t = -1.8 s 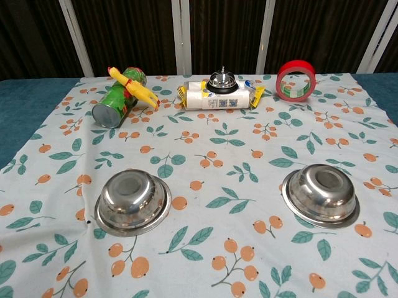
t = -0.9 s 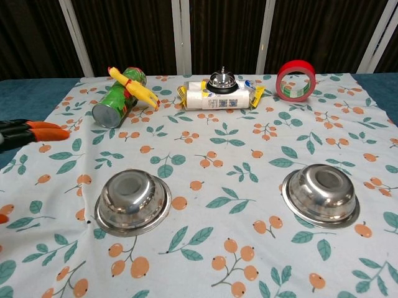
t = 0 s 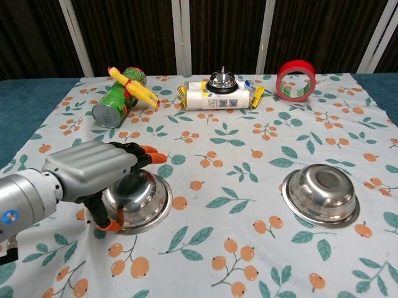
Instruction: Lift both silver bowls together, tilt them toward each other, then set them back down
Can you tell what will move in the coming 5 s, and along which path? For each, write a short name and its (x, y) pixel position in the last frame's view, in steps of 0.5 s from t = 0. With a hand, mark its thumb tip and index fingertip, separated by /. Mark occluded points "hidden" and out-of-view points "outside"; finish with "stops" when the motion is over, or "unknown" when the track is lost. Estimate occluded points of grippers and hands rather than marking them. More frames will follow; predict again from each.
silver bowl: (134, 201) (137, 197) (130, 179) (84, 137) (31, 105) (22, 109) (25, 111) (27, 113) (30, 116) (32, 113) (41, 102)
silver bowl: (321, 195) (321, 195) (321, 195) (321, 195) (321, 195) (321, 194) (323, 190) (324, 189) (325, 190) (322, 182) (314, 160)
left robot hand: (119, 228)/(165, 159) (125, 227)/(164, 167) (118, 210)/(155, 151) (69, 171)/(113, 105) (12, 139)/(61, 69) (5, 142)/(54, 76) (10, 143)/(56, 82) (13, 145)/(58, 84) (16, 148)/(61, 88) (19, 145)/(63, 85) (30, 135)/(71, 70)
right robot hand: outside outside outside (397, 196)/(377, 130) (353, 213)/(313, 145) (322, 217)/(282, 156) (331, 213)/(291, 154) (340, 212)/(300, 155) (343, 212)/(305, 159) (340, 203)/(305, 150) (329, 181)/(305, 127)

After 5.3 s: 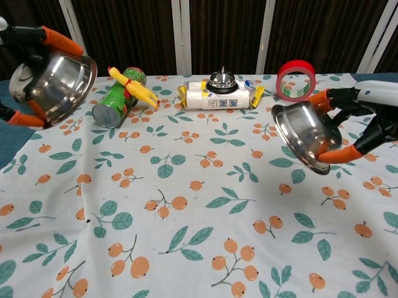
silver bowl: (54, 90) (98, 70) (129, 74) (159, 78) (159, 75) (144, 55) (167, 69) (169, 59) (151, 71) (129, 125) (116, 180)
silver bowl: (307, 137) (299, 75) (262, 75) (215, 79) (214, 74) (258, 65) (220, 60) (211, 58) (262, 64) (311, 105) (348, 143)
left robot hand: (44, 124)/(82, 53) (90, 113)/(123, 21) (121, 118)/(154, 25) (152, 123)/(183, 27) (153, 123)/(186, 22) (134, 109)/(169, 0) (157, 121)/(192, 13) (164, 116)/(191, 2) (143, 124)/(184, 17) (112, 166)/(162, 88) (96, 211)/(147, 151)
right robot hand: (318, 158)/(305, 104) (307, 73)/(303, 79) (269, 69)/(267, 80) (213, 71)/(219, 86) (215, 68)/(222, 85) (262, 57)/(264, 78) (226, 45)/(230, 75) (211, 46)/(219, 76) (265, 58)/(266, 73) (321, 119)/(311, 84) (368, 163)/(333, 112)

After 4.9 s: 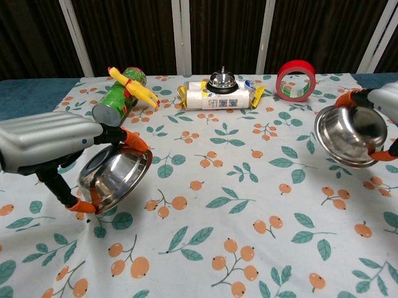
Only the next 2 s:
silver bowl: (116, 178) (117, 187) (126, 187) (131, 195) (131, 195)
silver bowl: (351, 135) (335, 176) (332, 185) stops
left robot hand: (95, 210)/(147, 150) (97, 215)/(147, 159) (92, 213)/(146, 146) (70, 206)/(120, 138) (0, 171)/(37, 100)
right robot hand: (371, 155)/(336, 104) (358, 196)/(320, 145) (357, 207)/(311, 144) (348, 213)/(307, 153) outside

